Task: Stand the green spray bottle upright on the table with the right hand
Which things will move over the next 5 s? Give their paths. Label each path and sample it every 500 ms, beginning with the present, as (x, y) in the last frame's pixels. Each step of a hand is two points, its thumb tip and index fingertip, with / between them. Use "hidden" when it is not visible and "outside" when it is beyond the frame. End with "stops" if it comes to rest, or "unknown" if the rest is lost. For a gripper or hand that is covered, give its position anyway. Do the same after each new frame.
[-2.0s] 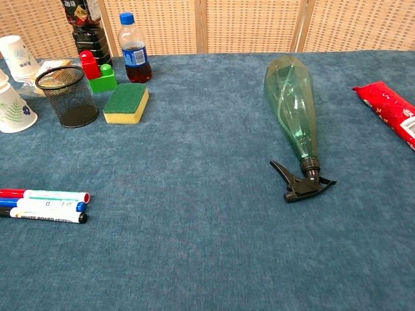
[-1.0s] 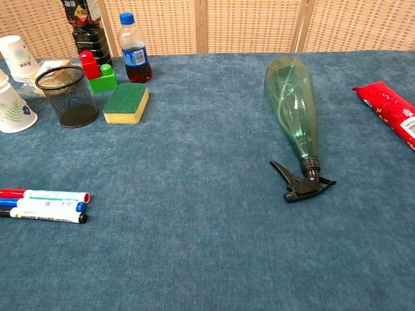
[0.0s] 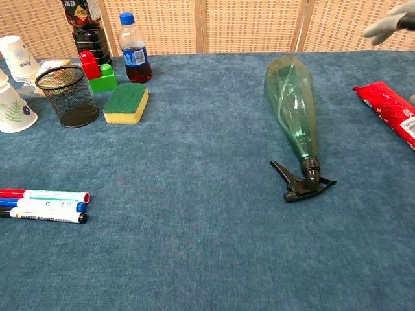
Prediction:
green spray bottle: (296, 121) (296, 121) (296, 121) (296, 121) (296, 121) (296, 121) (296, 121) (296, 121) (296, 121) (314, 116) (323, 107)
white five-fingered robot hand: (411, 99)/(364, 34) (384, 121)/(332, 64) (362, 131)/(303, 86) (341, 135)/(279, 105) (329, 146)/(265, 130) (323, 153)/(258, 142) (319, 159)/(254, 150) (327, 159)/(261, 150) (336, 158)/(271, 149) (334, 168)/(303, 157) (313, 169)/(294, 151)

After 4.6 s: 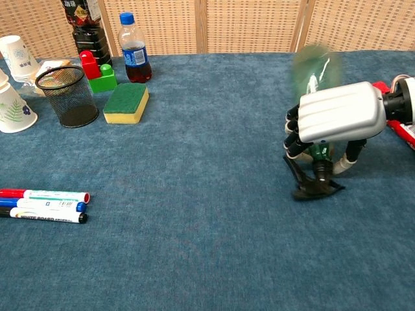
green spray bottle: (318, 115) (325, 105) (320, 95) (316, 64) (316, 47) (309, 47) (299, 50) (294, 44) (303, 41) (311, 50) (314, 50)
white five-fingered robot hand: (333, 170)/(310, 159) (307, 169)/(289, 150) (276, 125)/(266, 101) (258, 36)/(260, 20) (274, 6)/(284, 1) (280, 0)/(292, 0) (275, 0)/(284, 0) (278, 0)/(286, 0) (291, 0)/(297, 0) (300, 0)/(303, 0) (308, 0)/(309, 0)

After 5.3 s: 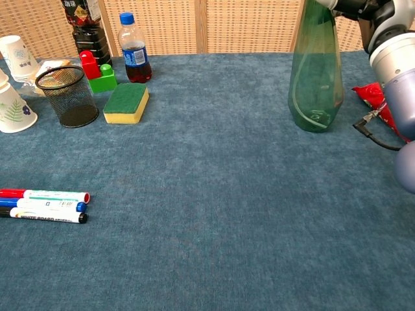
green spray bottle: (316, 50) (313, 45) (309, 46) stops
white five-fingered robot hand: (312, 0)/(313, 0) (318, 0)/(318, 0) (313, 0)/(314, 0) (303, 0)/(311, 0) (300, 0)/(312, 0) (300, 0)/(312, 0) (297, 2)/(310, 0) (295, 3)/(306, 0) (301, 2)/(299, 0) (315, 0)/(293, 0) (322, 0)/(292, 0)

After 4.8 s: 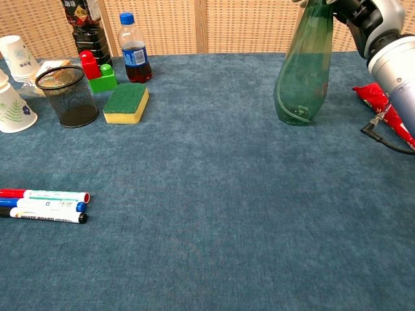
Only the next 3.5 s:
white five-fingered robot hand: (319, 0)/(292, 0) (328, 0)/(298, 0) (342, 0)/(311, 0) (364, 0)/(332, 0) (399, 0)/(364, 4) outside outside outside

